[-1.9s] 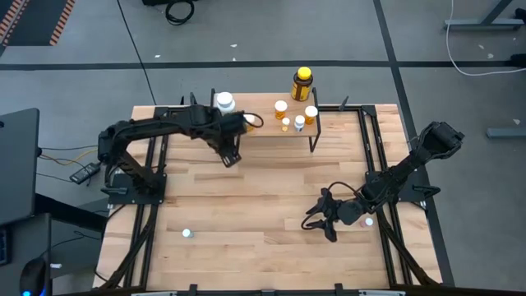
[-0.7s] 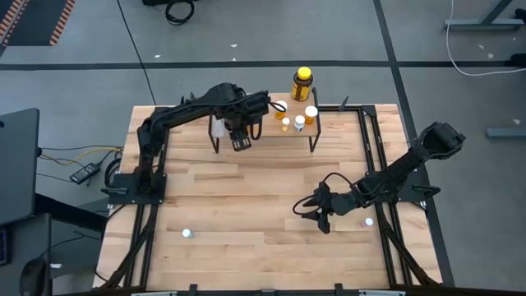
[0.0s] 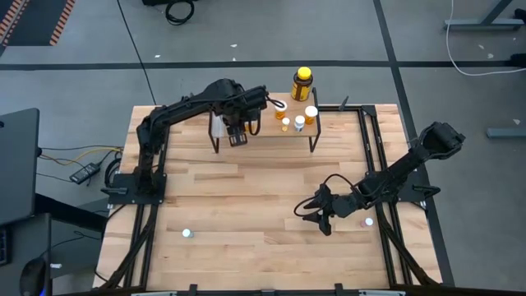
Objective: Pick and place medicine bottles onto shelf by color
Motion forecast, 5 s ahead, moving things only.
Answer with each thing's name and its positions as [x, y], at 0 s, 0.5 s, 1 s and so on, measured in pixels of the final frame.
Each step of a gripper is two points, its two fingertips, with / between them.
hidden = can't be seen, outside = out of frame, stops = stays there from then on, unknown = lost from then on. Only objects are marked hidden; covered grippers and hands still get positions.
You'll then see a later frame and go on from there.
large white medicine bottle: hidden hidden [226, 108] hidden hidden hidden hidden [225, 91] stops
robot's left gripper: [235, 122]/[236, 129] [235, 124]/[237, 130] [216, 131]/[217, 138] [224, 124]/[225, 131] [227, 121]/[228, 127] [223, 115]/[224, 121] [226, 124]/[227, 131] [225, 122]/[226, 130] [223, 120]/[225, 132] [220, 116]/[222, 130] [211, 114]/[215, 129]

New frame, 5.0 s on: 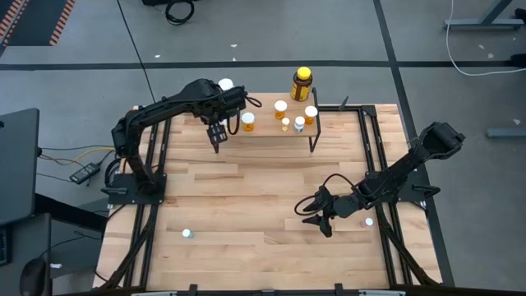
robot's left gripper: [211, 114]/[215, 129] [208, 121]/[217, 133] [202, 138]/[209, 150] [197, 163]/[203, 172] [208, 163]/[213, 173] [207, 164]/[213, 174] [204, 172]/[209, 181] [205, 209]/[207, 219] [187, 217]/[190, 226] [179, 224]/[184, 239] [182, 222]/[188, 237]
robot's right gripper: [303, 221]/[303, 211] [303, 222]/[304, 212] [299, 221]/[298, 210] [270, 238]/[269, 225] [233, 245]/[233, 232] [218, 252]/[216, 240] [209, 242]/[208, 230] [214, 251]/[212, 239] [223, 248]/[222, 236] [232, 249]/[231, 237] [230, 248]/[229, 236]

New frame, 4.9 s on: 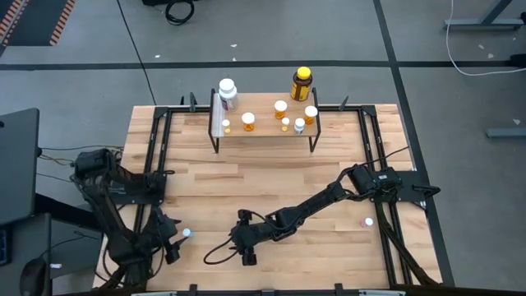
small light blue bottle: [188, 234] [188, 233] [188, 231] [189, 227] hidden hidden hidden hidden hidden hidden [229, 212]
robot's left gripper: [181, 222]/[187, 238] [185, 220]/[192, 235] [185, 222]/[192, 235] [190, 218]/[195, 227] [195, 215]/[199, 221] [197, 215]/[199, 219] [202, 207]/[205, 211] [218, 194]/[220, 198] [253, 192]/[255, 196] [265, 177]/[265, 181] [266, 181]/[266, 184]
robot's right gripper: [230, 249]/[229, 236] [230, 248]/[229, 236] [230, 248]/[229, 236] [230, 248]/[229, 236] [232, 248]/[232, 236] [232, 246]/[232, 234] [238, 237]/[238, 224] [255, 227]/[258, 215] [279, 209]/[282, 198] [269, 197]/[271, 185] [258, 199]/[260, 188]

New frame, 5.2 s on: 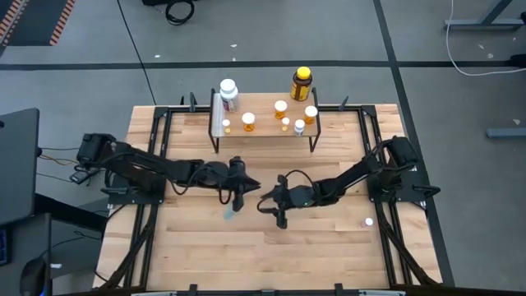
small light blue bottle: [229, 212] [230, 215] [230, 215] hidden hidden hidden hidden hidden [271, 183] stops
robot's left gripper: [261, 184]/[261, 187] [228, 203]/[229, 206] [220, 206]/[226, 217] [223, 213]/[229, 223] [223, 213]/[228, 219] [233, 213]/[234, 216] [256, 194]/[257, 198] [268, 178]/[270, 183] [271, 183]/[272, 189] stops
robot's right gripper: [260, 209]/[261, 198] [261, 212]/[261, 201] [262, 214]/[262, 202] [262, 209]/[262, 198] [262, 209]/[262, 197] [262, 209]/[262, 197] [264, 191]/[266, 180] [279, 185]/[280, 174] [265, 193]/[266, 180] stops

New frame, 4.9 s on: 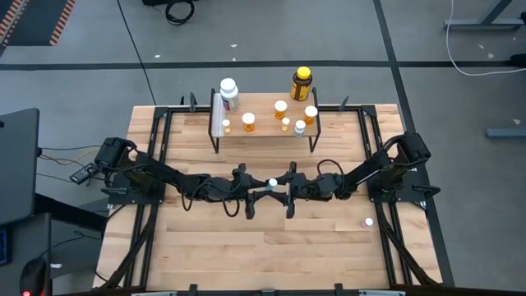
small light blue bottle: [271, 184] [272, 185] [272, 186] [270, 175] [266, 156] [262, 137] [263, 120] [268, 106] [265, 100] [261, 96] [257, 93]
robot's left gripper: [270, 186]/[272, 192] [270, 188]/[271, 193] [270, 187]/[271, 193] [268, 178]/[271, 187] [257, 178]/[260, 190] [230, 145]/[236, 155] [225, 156]/[229, 167] [224, 159]/[228, 170] [224, 160]/[228, 171] [224, 161]/[228, 172] [220, 160]/[223, 171]
robot's right gripper: [264, 190]/[265, 180] [265, 188]/[266, 180] [264, 190]/[265, 183] [264, 185]/[266, 179] [266, 158]/[269, 152] [252, 139]/[255, 133] [258, 114]/[262, 109] [261, 103]/[266, 98] [256, 91]/[261, 87] [245, 88]/[249, 84] [251, 89]/[256, 86]

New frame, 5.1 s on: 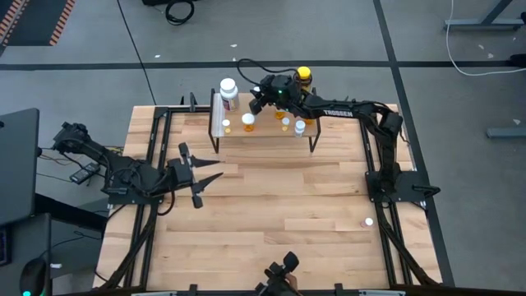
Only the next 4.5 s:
robot's right gripper: [251, 90]/[256, 86] [250, 97]/[255, 93] [250, 99]/[254, 94] [248, 99]/[253, 94] [256, 108]/[261, 102] [272, 148]/[277, 137] [312, 190]/[318, 179] [340, 213]/[347, 202] [353, 225]/[360, 215] [361, 223]/[370, 213]

